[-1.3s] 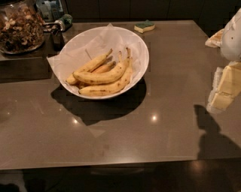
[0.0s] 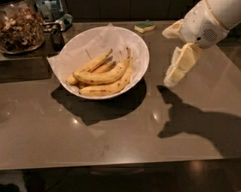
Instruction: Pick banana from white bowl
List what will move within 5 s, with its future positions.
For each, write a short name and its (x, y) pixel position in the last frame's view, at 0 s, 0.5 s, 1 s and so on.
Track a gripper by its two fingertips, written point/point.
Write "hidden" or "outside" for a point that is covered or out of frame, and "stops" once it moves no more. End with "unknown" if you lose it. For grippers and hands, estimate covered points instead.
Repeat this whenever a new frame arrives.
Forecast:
robot gripper: (163, 34)/(168, 84) (162, 34)/(167, 83) (150, 34)/(156, 83) (131, 34)/(140, 82) (111, 34)/(124, 81) (113, 36)/(124, 82) (109, 43)/(119, 86) (103, 53)/(111, 89) (99, 65)/(105, 88) (98, 70)/(102, 86) (99, 72)/(101, 86)

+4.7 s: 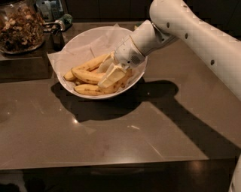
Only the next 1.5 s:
curved yellow banana: (101, 76) (102, 77) (110, 71) (117, 65)
robot gripper: (98, 71)/(101, 86) (99, 72)/(101, 87) (107, 66)/(111, 81) (114, 60)/(119, 76)

